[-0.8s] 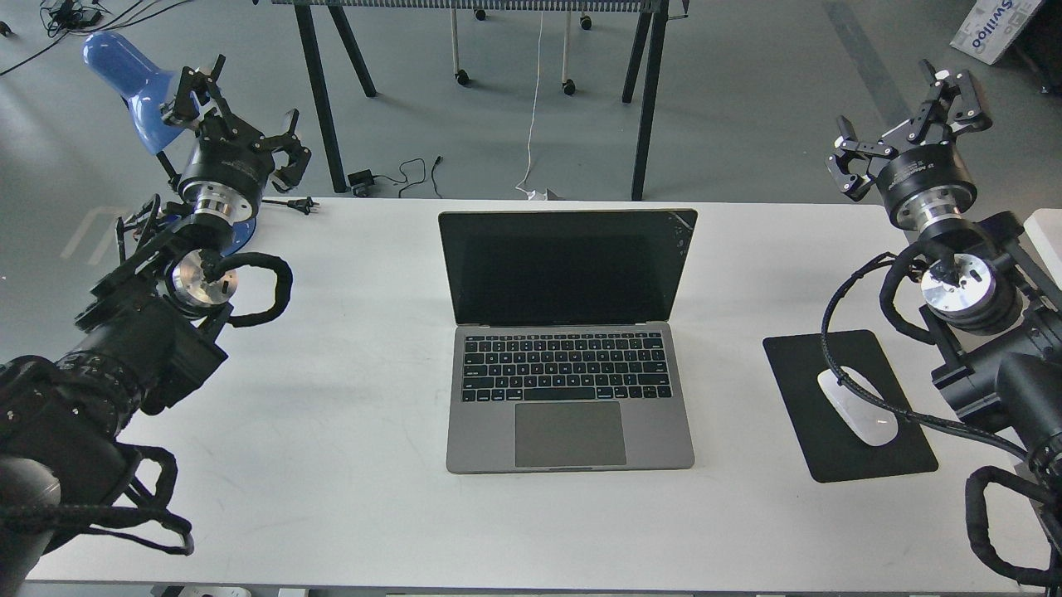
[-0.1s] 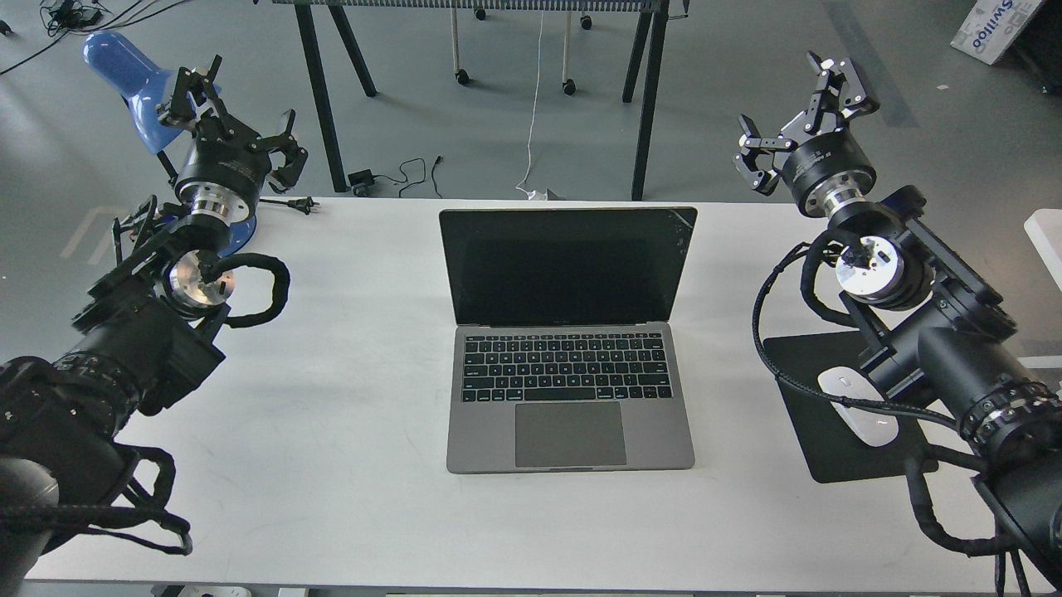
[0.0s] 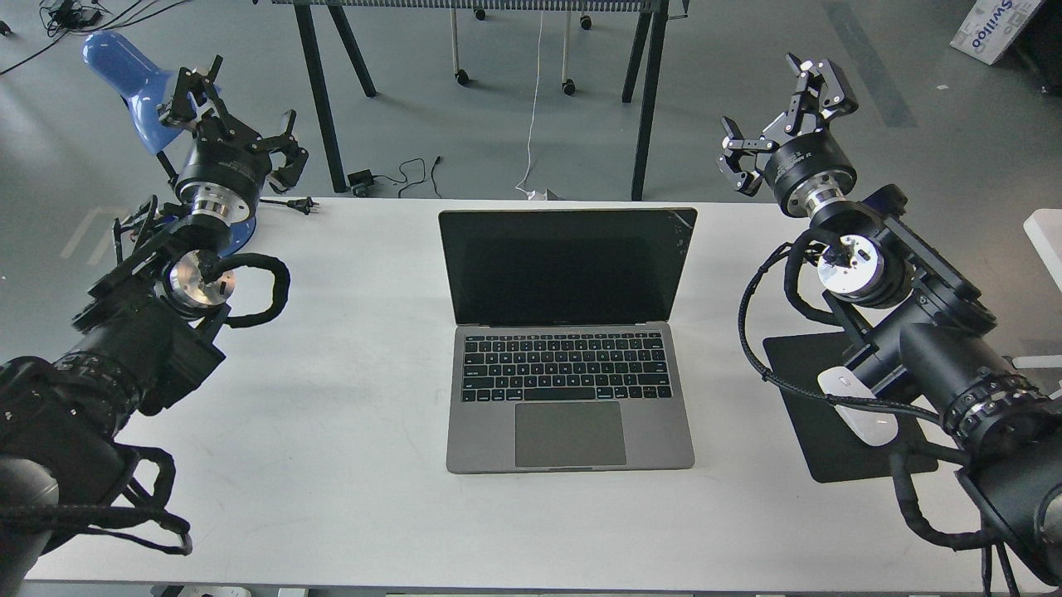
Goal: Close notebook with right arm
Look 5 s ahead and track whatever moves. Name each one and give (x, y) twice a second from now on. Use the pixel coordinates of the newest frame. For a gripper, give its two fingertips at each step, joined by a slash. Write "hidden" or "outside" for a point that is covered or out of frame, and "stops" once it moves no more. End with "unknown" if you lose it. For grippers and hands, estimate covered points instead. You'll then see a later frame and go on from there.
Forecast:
grey laptop: (568, 340) (568, 346) (568, 352) (568, 373) (568, 391) stops
robot's right gripper: (784, 55)/(725, 113) (734, 69)/(681, 127) (675, 99)/(632, 160) (672, 136)/(632, 201) (624, 209)/(592, 274) (632, 286)/(610, 347) (609, 316)/(598, 375) (609, 321)/(599, 380) (610, 309)/(598, 368) (781, 89)/(722, 150) unknown

